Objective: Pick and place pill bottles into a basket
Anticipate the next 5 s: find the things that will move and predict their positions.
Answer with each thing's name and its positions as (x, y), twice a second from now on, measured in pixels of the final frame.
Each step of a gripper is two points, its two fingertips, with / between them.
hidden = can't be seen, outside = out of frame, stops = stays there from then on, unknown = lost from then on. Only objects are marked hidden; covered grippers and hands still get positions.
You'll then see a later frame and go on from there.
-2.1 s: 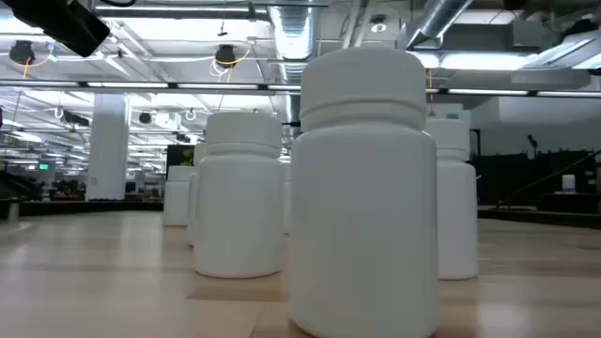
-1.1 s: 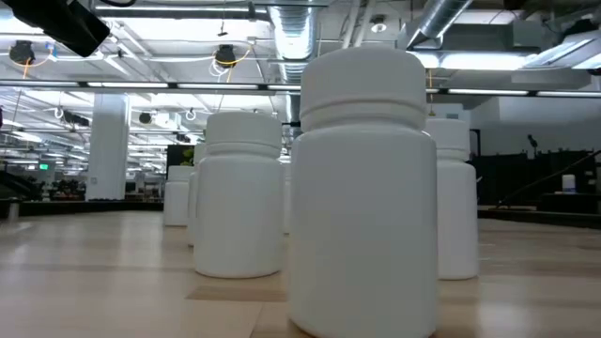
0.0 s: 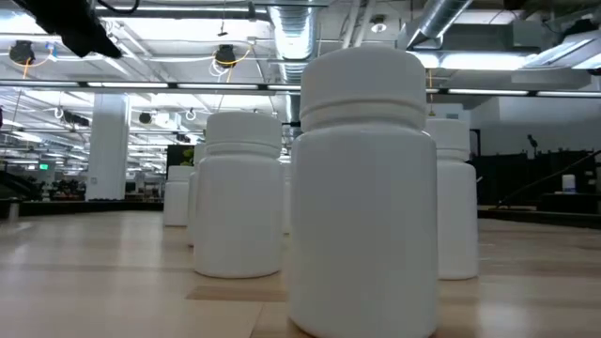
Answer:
robot's right gripper: outside outside outside outside outside outside (501, 22)/(489, 42) (504, 90)/(489, 101) (504, 141)/(479, 141) (504, 169)/(475, 165) (487, 170)/(461, 171)

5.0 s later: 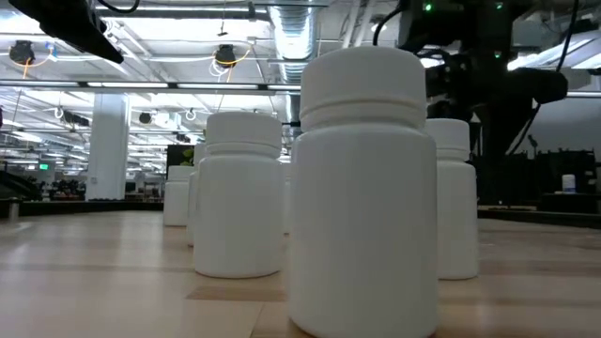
white pill bottle: hidden hidden hidden hidden hidden hidden hidden (454, 193) (448, 169) hidden hidden
robot's right gripper: (487, 170)/(461, 171) (474, 171)/(451, 173) (479, 168)/(454, 172) (470, 170)/(447, 174) (474, 194)/(448, 196) (463, 193)/(439, 194) (458, 193)/(440, 194) (464, 190)/(447, 192) (465, 150)/(449, 155) (428, 94)/(416, 102) (381, 104)/(371, 110)

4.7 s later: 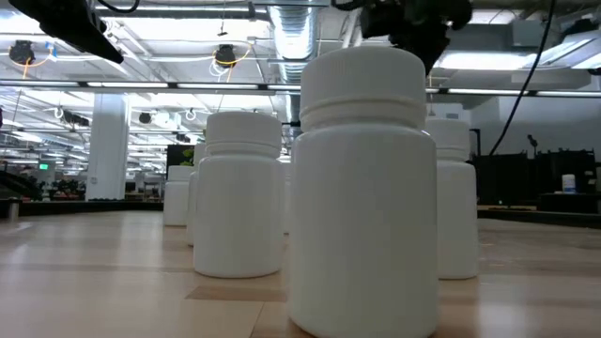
robot's right gripper: (409, 93)/(399, 100) (369, 119)/(361, 124) (359, 153)/(351, 157) (345, 155)/(338, 159) (344, 154)/(335, 158) (335, 153)/(328, 156) (344, 173)/(336, 176) (338, 185)/(329, 187) (343, 191)/(332, 193) (356, 190)/(341, 194) (371, 170)/(360, 175)

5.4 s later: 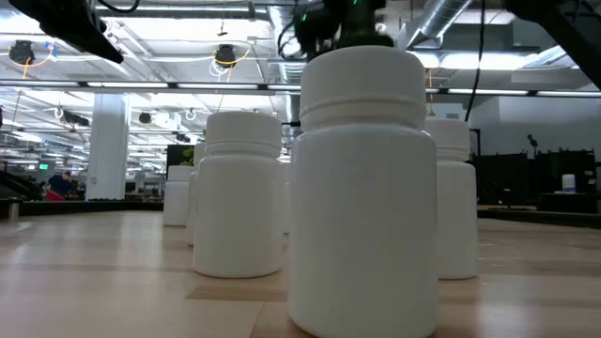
robot's right gripper: (366, 116)/(360, 125) (379, 8)/(380, 26) (445, 7)/(444, 26) (446, 96)/(443, 105) (483, 126)/(463, 135) (482, 167)/(458, 170) (464, 181)/(442, 183) (442, 178)/(422, 181) (439, 178)/(423, 180) (445, 178)/(431, 181) (459, 139)/(445, 147)

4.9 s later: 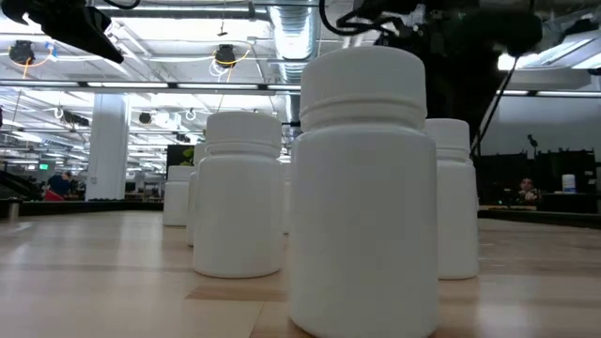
robot's right gripper: (461, 149)/(447, 156) (415, 77)/(406, 88) (379, 87)/(375, 94) (369, 100)/(367, 106) (368, 158)/(364, 161) (367, 185)/(363, 187) (370, 186)/(363, 190) (365, 169)/(358, 174) (400, 137)/(393, 148) (403, 39)/(393, 60) (473, 73)/(464, 89)

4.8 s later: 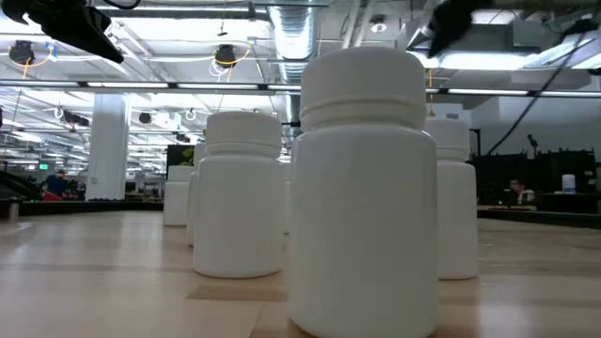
robot's right gripper: (442, 43)/(432, 60) (492, 112)/(478, 123) (465, 151)/(457, 162) (438, 152)/(428, 163) (422, 163)/(414, 170) (415, 158)/(406, 168) (397, 151)/(388, 162) (392, 151)/(384, 161) (423, 163)/(410, 170) (427, 176)/(412, 181) (420, 205)/(405, 206)

